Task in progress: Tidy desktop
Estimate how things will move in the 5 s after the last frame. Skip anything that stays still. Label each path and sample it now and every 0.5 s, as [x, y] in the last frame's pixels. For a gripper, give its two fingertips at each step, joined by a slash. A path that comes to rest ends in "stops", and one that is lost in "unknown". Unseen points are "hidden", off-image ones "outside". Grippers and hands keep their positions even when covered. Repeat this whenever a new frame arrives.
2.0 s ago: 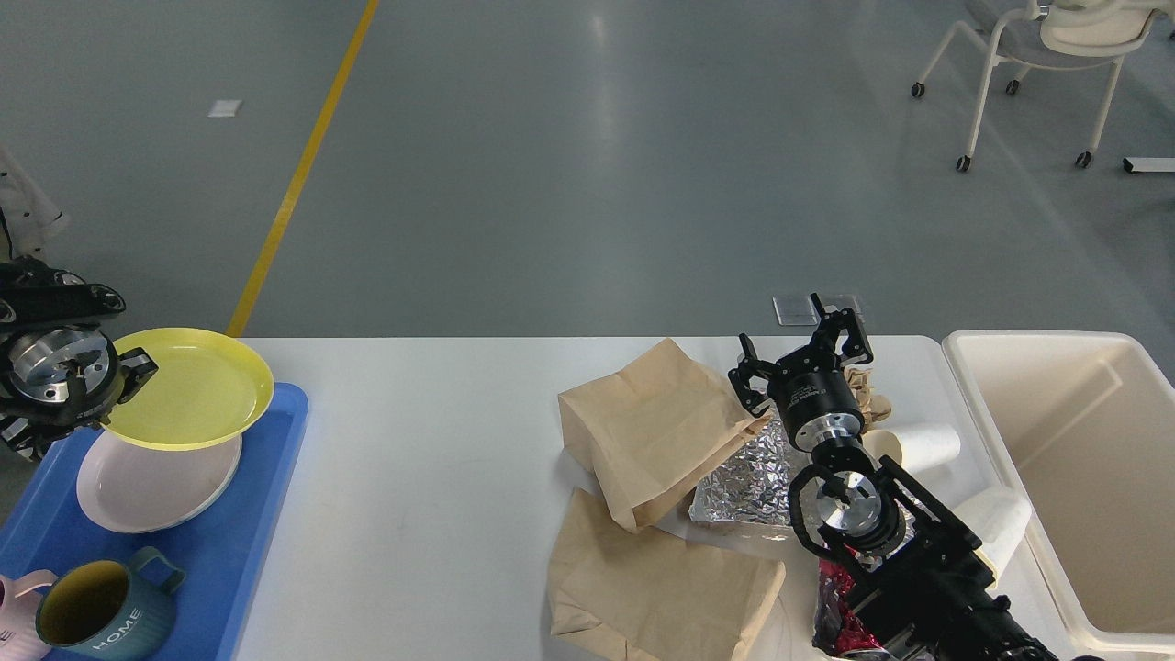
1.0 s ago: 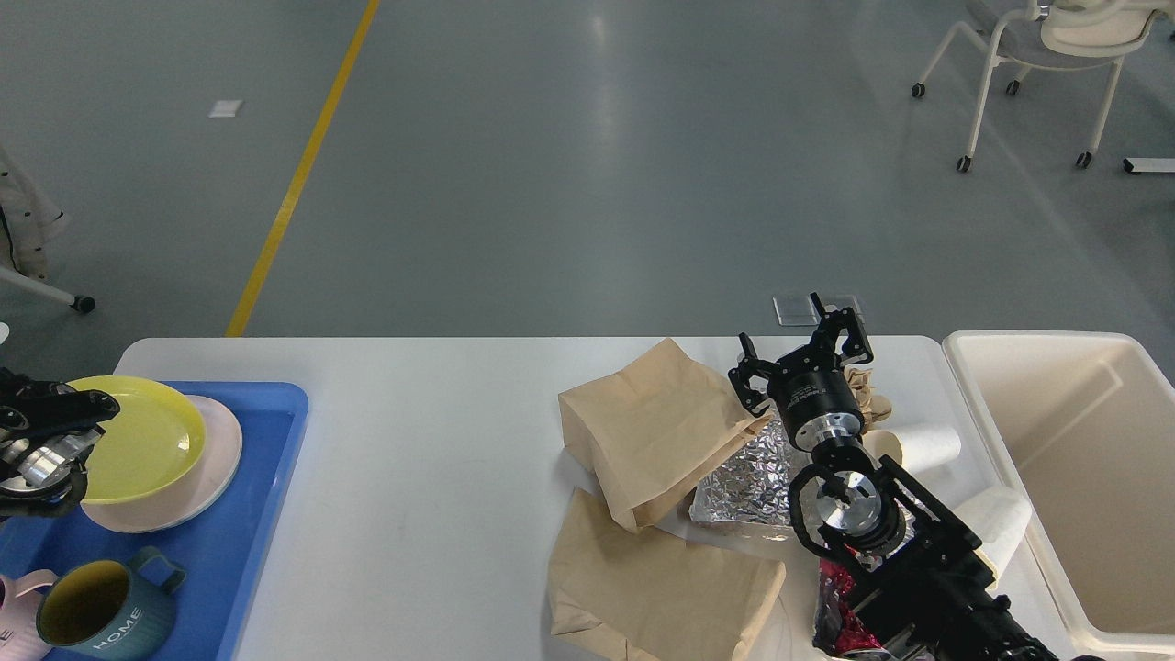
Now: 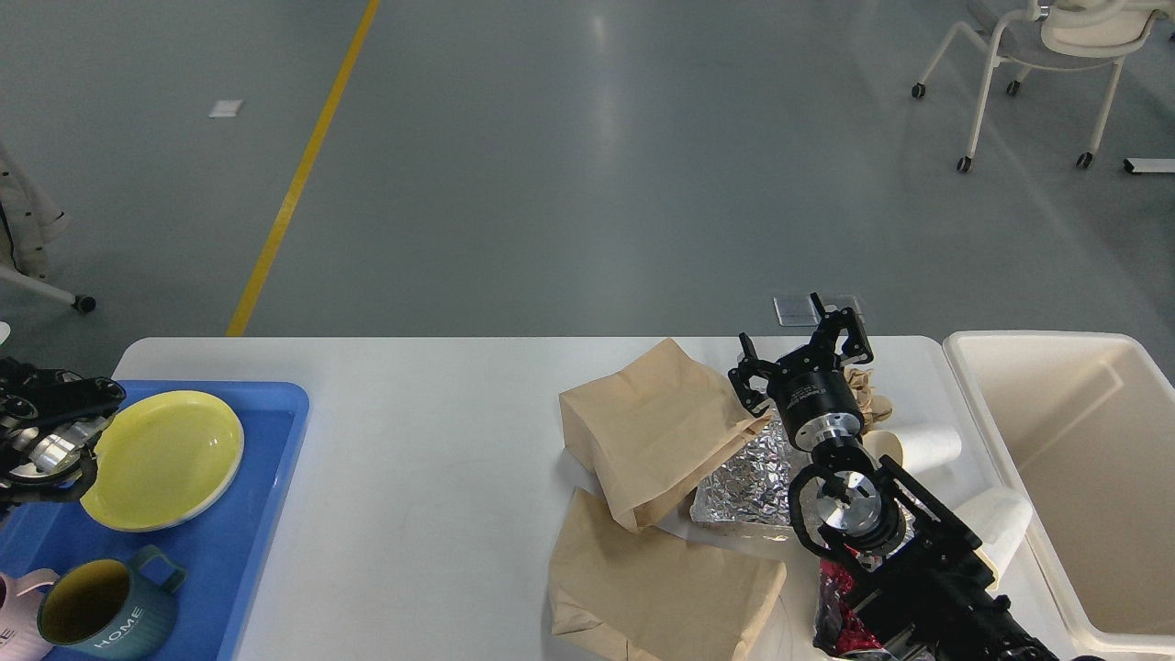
robot's left gripper: [68, 442]/outside [130, 314]/[80, 381] [249, 207]/[238, 284] [275, 202]/[275, 280] [249, 155]/[309, 209] [270, 181]/[335, 220] [366, 285]/[423, 324] [377, 292]/[437, 323] [346, 287]/[412, 315] [337, 292]/[397, 337] [306, 273]/[371, 317]

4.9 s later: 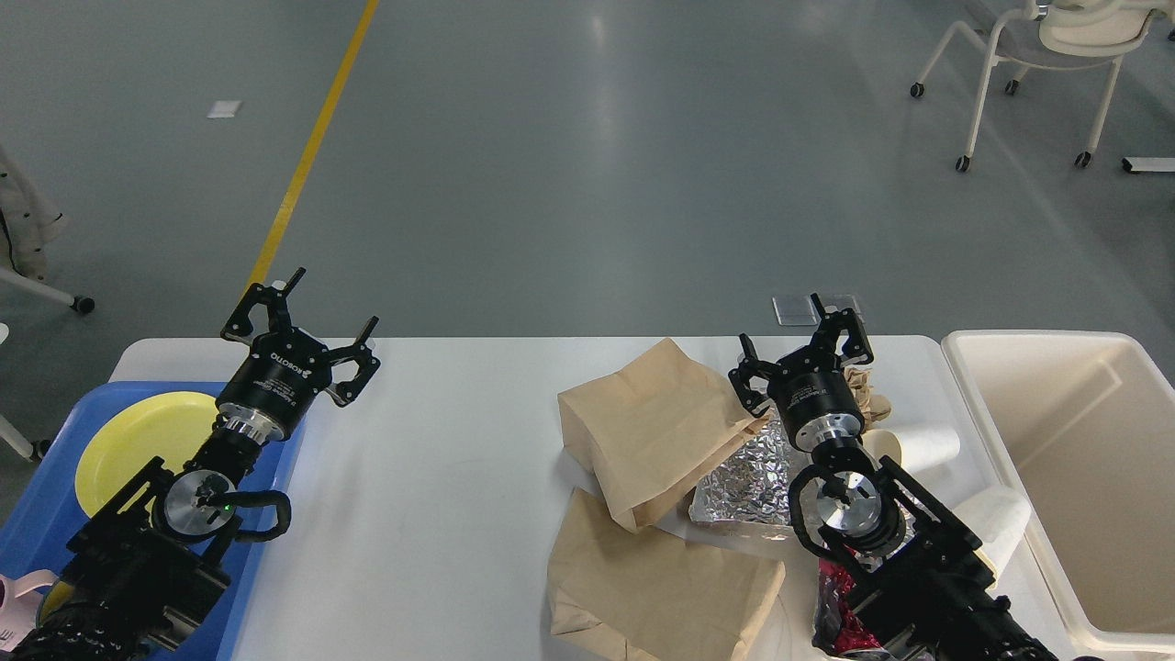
robot's left gripper: [310, 275]/[374, 320] [282, 266]/[354, 301] [281, 266]/[353, 301] [284, 267]/[356, 303] [261, 268]/[337, 297] stops
robot's right gripper: [809, 294]/[745, 331] [809, 294]/[745, 331] [809, 294]/[745, 331] [809, 294]/[745, 331] [809, 293]/[745, 330] [800, 288]/[736, 326] [818, 165]/[747, 208] [992, 51]/[910, 110] [920, 0]/[915, 80] [801, 116]/[862, 145] [726, 328]/[817, 315]

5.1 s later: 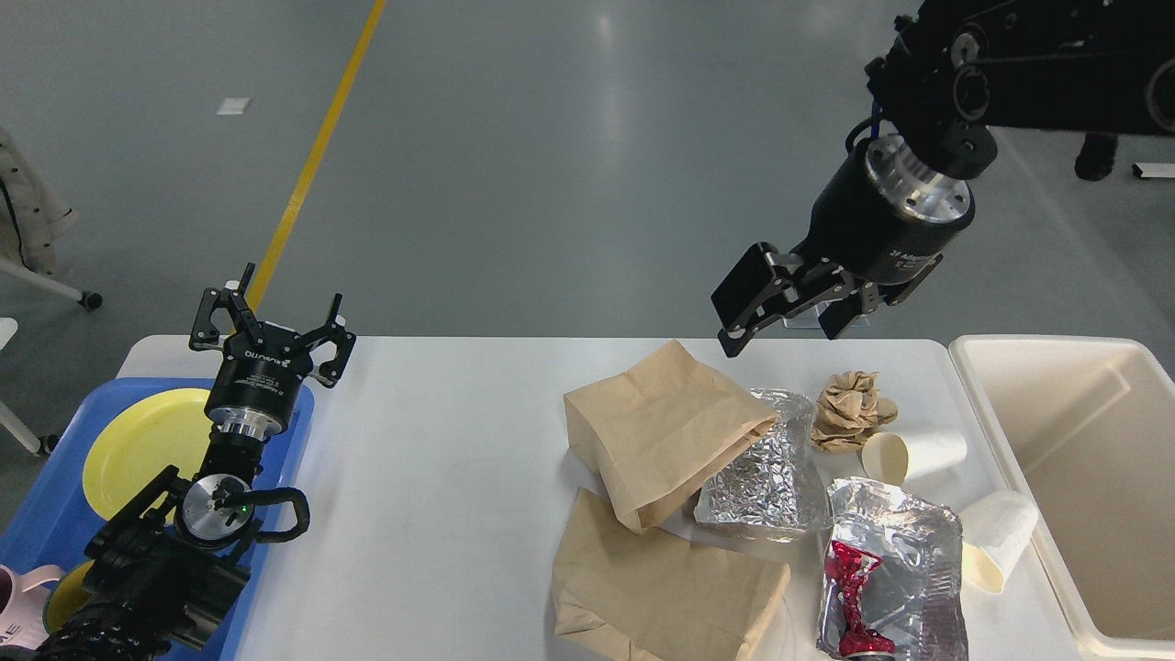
puffy brown paper bag: [657, 430] [657, 430] [657, 430] [657, 430] [657, 430] [657, 428] [660, 427] [669, 419] stops
robot's right gripper: [729, 372]/[824, 349] [680, 375]/[791, 375] [701, 402]/[782, 437] [670, 420]/[733, 470] [609, 456]/[672, 503] [615, 477]/[676, 523] [596, 479]/[652, 529] [606, 452]/[659, 502] [591, 417]/[640, 469] [600, 421]/[646, 476] [632, 418]/[657, 467]

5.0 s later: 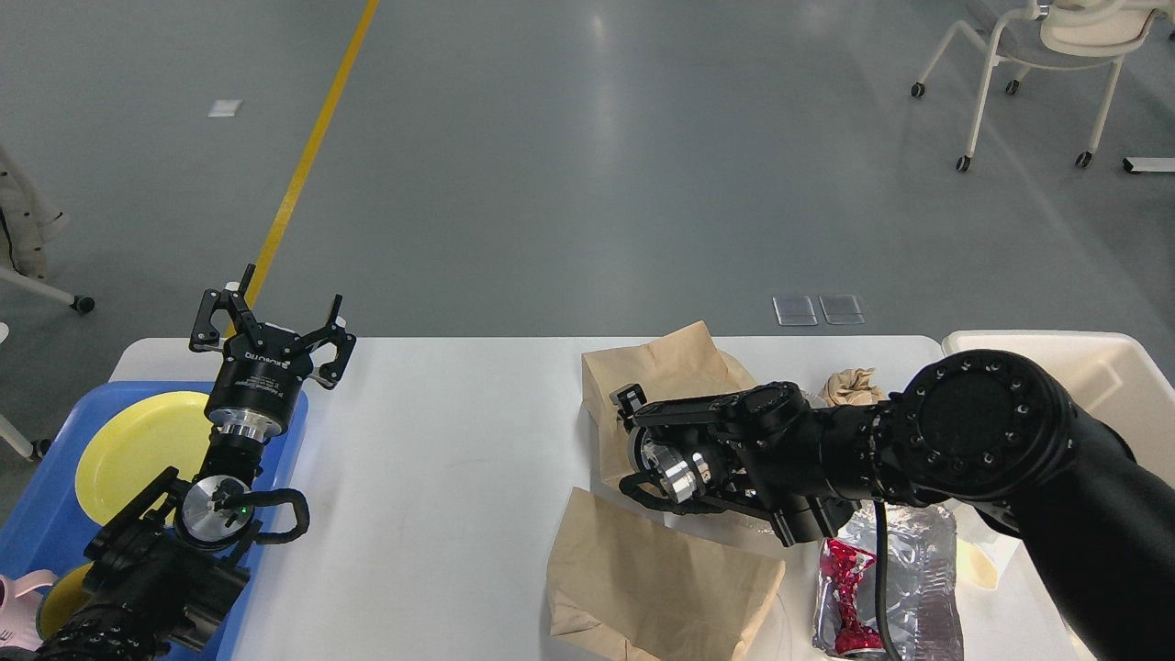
puffy brown paper bag: [674, 415] [663, 419] [637, 406] [674, 344] [764, 262] [854, 179] [1098, 281] hidden hidden hidden hidden
robot's right gripper: [631, 417]/[657, 467] [632, 464]/[632, 464] [605, 437]/[605, 437] [631, 308]/[631, 308] [757, 217]/[757, 217] [881, 195]/[881, 195] [1149, 303]/[1149, 303] [1168, 398]/[1168, 398] [1125, 400]/outside [1111, 350]/outside [946, 174]/[1024, 207]

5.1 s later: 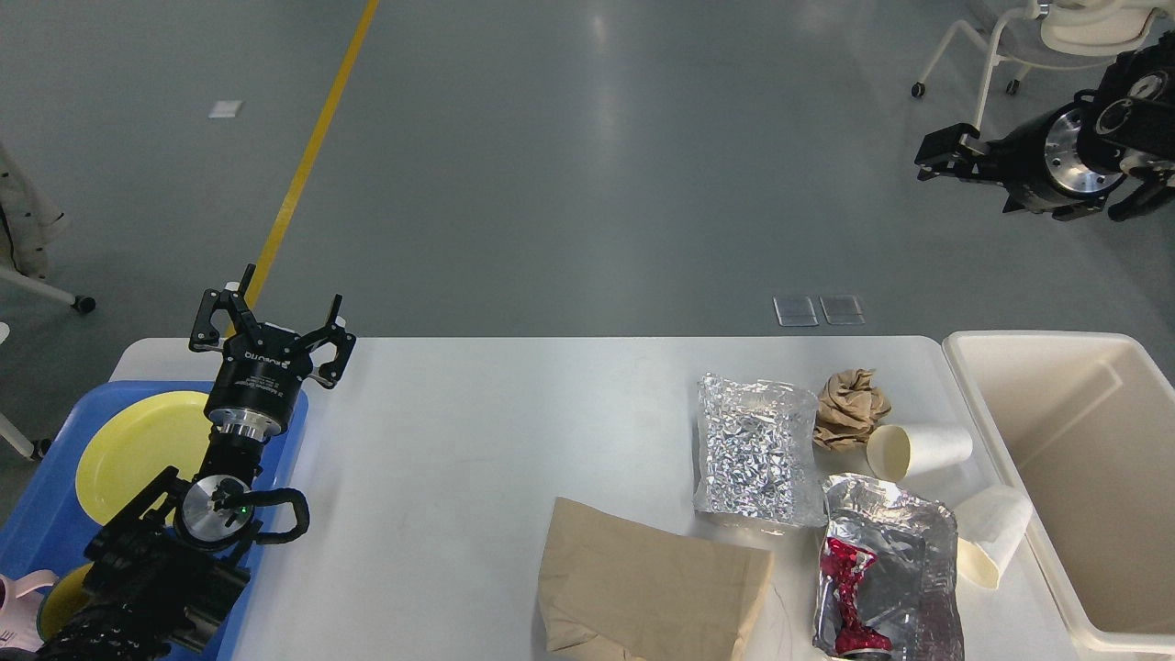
flat brown paper bag: [650, 591] [650, 591] [650, 591] [650, 591] [649, 592] [641, 595] [628, 591] [636, 533] [648, 411] [725, 347] [953, 235]
crinkled silver foil sheet: [755, 452] [755, 452] [755, 452] [755, 452] [755, 452] [755, 452] [755, 451] [753, 445] [746, 424] stops
robot's right gripper: [901, 158]/[982, 187] [717, 252]/[819, 258] [714, 354]/[818, 358] [713, 479]/[800, 515] [710, 592]/[789, 639] [674, 626]/outside [663, 639]/[663, 639] [663, 574]/[663, 574] [687, 421]/[687, 421] [751, 343]/[751, 343] [1061, 243]/[1061, 243]

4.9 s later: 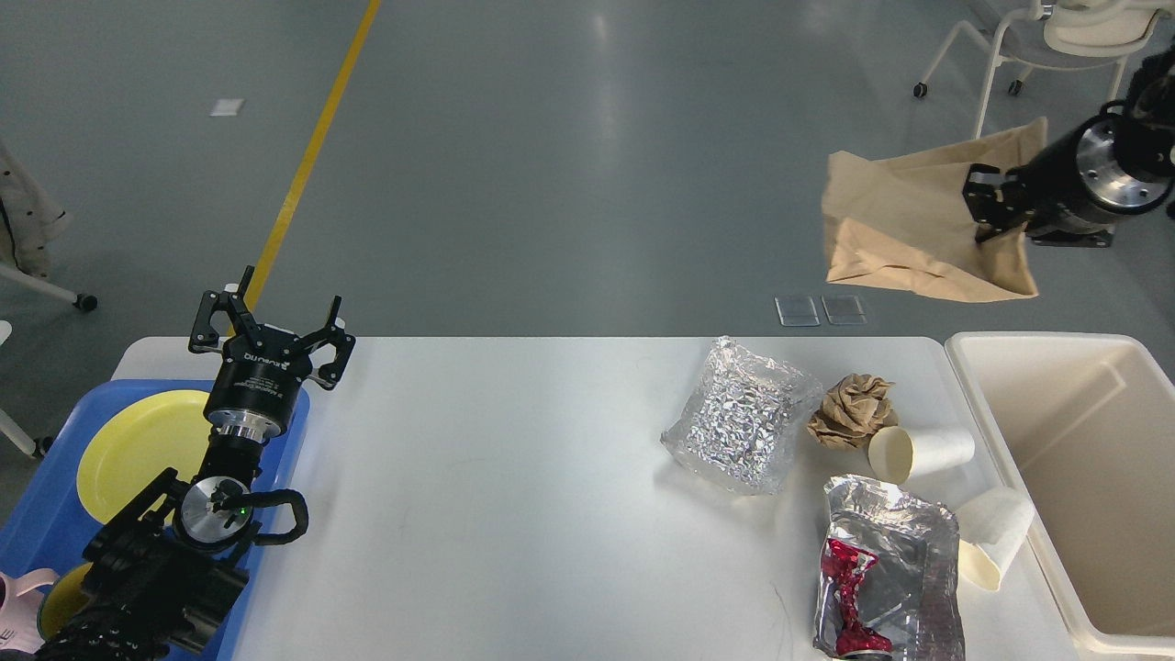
flat brown paper bag: [929, 217] [1051, 310] [1119, 414] [1110, 554] [1114, 566] stops
robot's right gripper: [1015, 229]/[1015, 229] outside [1128, 411]/outside [1109, 305]/outside [828, 125]/[900, 170] [621, 395]/[725, 387] [723, 435]/[816, 449] [827, 534]/[910, 571] [900, 583]/[973, 623] [929, 601]/[929, 601] [922, 616]/[922, 616]

